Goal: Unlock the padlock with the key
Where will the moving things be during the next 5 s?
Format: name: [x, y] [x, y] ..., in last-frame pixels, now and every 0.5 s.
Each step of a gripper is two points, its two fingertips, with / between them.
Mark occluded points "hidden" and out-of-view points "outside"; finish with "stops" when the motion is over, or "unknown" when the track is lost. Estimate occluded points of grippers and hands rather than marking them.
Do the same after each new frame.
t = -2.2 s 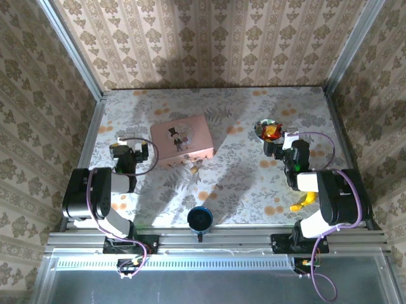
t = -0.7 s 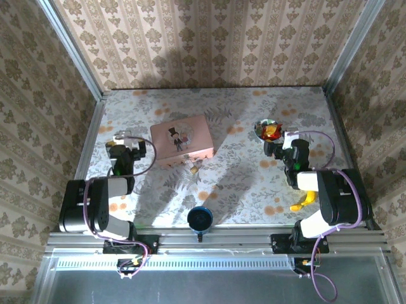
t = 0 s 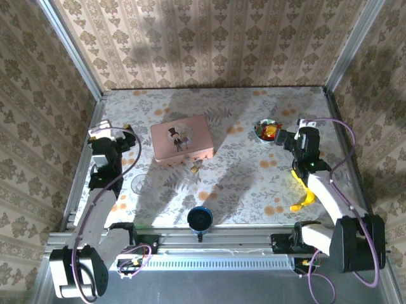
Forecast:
robot's left gripper: [100, 134]/[125, 127] [131, 138]/[154, 135] [134, 140]/[157, 135] [134, 141]/[157, 136] stops
robot's right gripper: [282, 131]/[305, 135] [269, 145]/[293, 149] [250, 157]/[270, 157] [235, 167]/[250, 166] [225, 173]/[236, 171] [220, 186]/[227, 184] [217, 187]/[224, 185] [218, 188]/[224, 186] [219, 188]/[224, 187] [222, 187]/[222, 186] [224, 183]/[225, 183]

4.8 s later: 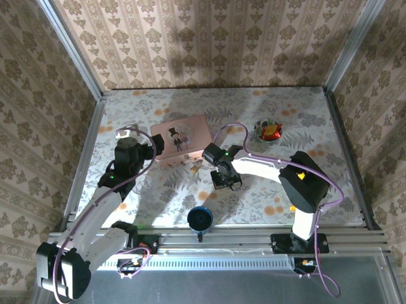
small silver key: hidden hidden hidden hidden hidden hidden hidden [221, 137] [214, 137] [211, 137] [211, 139]
robot's left gripper: [135, 142]/[157, 136] [137, 142]/[158, 137] [138, 141]/[159, 135] [142, 136]/[161, 128] [150, 134]/[169, 127] [157, 136]/[174, 129] [172, 136]/[183, 130] [179, 136]/[188, 139] [198, 143]/[205, 155] [207, 145]/[212, 156] [212, 144]/[214, 155]
robot's right gripper: [223, 185]/[224, 185] [222, 174]/[223, 174] [225, 163]/[226, 163] [225, 156]/[225, 155] [224, 152]/[225, 152] [225, 152]/[226, 152] [226, 149]/[227, 149] [222, 139]/[223, 139] [216, 139]/[216, 139] [213, 140]/[213, 140] [212, 142]/[212, 141]

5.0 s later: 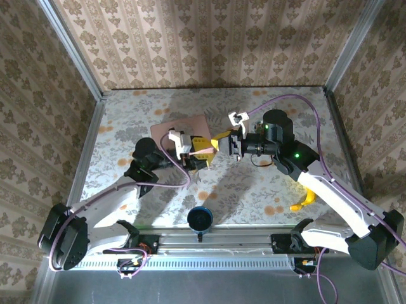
small silver key: [211, 139] [224, 136] hidden hidden hidden hidden hidden hidden hidden hidden hidden
robot's left gripper: [212, 144]/[214, 155] [192, 128]/[197, 137] [158, 122]/[178, 125] [148, 144]/[171, 140] [143, 146]/[167, 141] [144, 144]/[167, 139] [142, 143]/[165, 138] [143, 141]/[166, 136] [148, 134]/[170, 128] stops
robot's right gripper: [212, 142]/[212, 141] [224, 136]/[225, 136] [225, 172]/[226, 172] [216, 190]/[220, 188] [204, 197]/[209, 194] [205, 202]/[211, 197] [208, 200]/[213, 196] [219, 195]/[222, 192] [238, 187]/[241, 184] [236, 179]/[243, 175] [225, 188]/[239, 184]

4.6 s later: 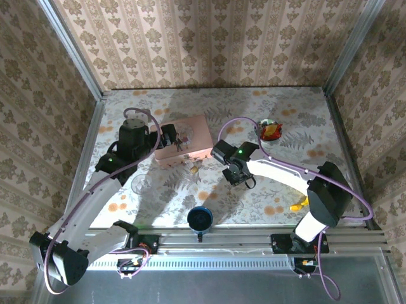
robot's left gripper: [148, 132]/[171, 128] [149, 132]/[171, 128] [151, 131]/[173, 127] [152, 131]/[174, 128] [152, 131]/[174, 128] [152, 131]/[174, 128] [152, 130]/[174, 127] [153, 131]/[175, 128] [153, 131]/[174, 127] [187, 139]/[204, 142] [203, 147]/[214, 150]
robot's right gripper: [235, 179]/[242, 176] [225, 190]/[240, 186] [227, 193]/[243, 188] [231, 194]/[243, 189] [237, 190]/[244, 188] [231, 190]/[239, 188] [236, 193]/[240, 192] [239, 190]/[240, 190] [235, 170]/[236, 170] [225, 162]/[226, 161] [223, 161]/[224, 161]

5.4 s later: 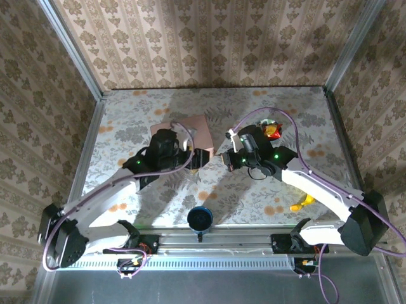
robot's left gripper: [197, 149]/[209, 154] [184, 138]/[200, 152] [201, 142]/[210, 159] [209, 142]/[215, 158] [216, 144]/[218, 158] [220, 146]/[220, 157] [221, 150]/[221, 159] [222, 154]/[222, 154] [220, 155]/[220, 156] [217, 159]/[217, 159] [214, 159]/[214, 160]
robot's right gripper: [224, 157]/[224, 157] [230, 155]/[231, 155] [230, 155]/[231, 156] [228, 156]/[229, 156] [227, 153]/[227, 153] [226, 154]/[226, 154] [224, 155]/[225, 155] [224, 156]/[224, 156] [224, 156]/[225, 156] [226, 151]/[231, 152] [219, 152]/[225, 148]

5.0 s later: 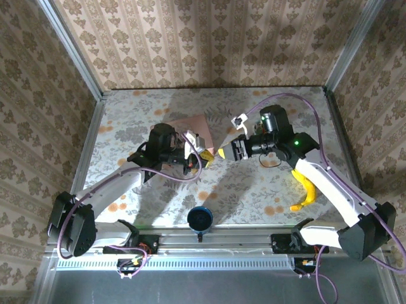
small silver key: [216, 156] [215, 158] [215, 158] [216, 151] [214, 143] [212, 135] [210, 128] [210, 127] [212, 131] [214, 138] [214, 140]
robot's left gripper: [214, 159]/[214, 160] [213, 161]/[213, 162] [213, 161]/[213, 162] [204, 138]/[209, 145] [198, 130]/[205, 133] [208, 121]/[212, 123] [207, 118]/[211, 120] [212, 120]/[212, 120] [206, 122]/[206, 122] [211, 130]/[211, 130] [213, 136]/[213, 136]
robot's right gripper: [219, 152]/[225, 148] [216, 161]/[220, 155] [219, 159]/[219, 159] [220, 153]/[221, 153] [216, 137]/[216, 137] [214, 129]/[214, 129] [213, 129]/[214, 129] [213, 128]/[214, 128] [214, 133]/[218, 133] [218, 141]/[221, 136] [216, 142]/[217, 137]

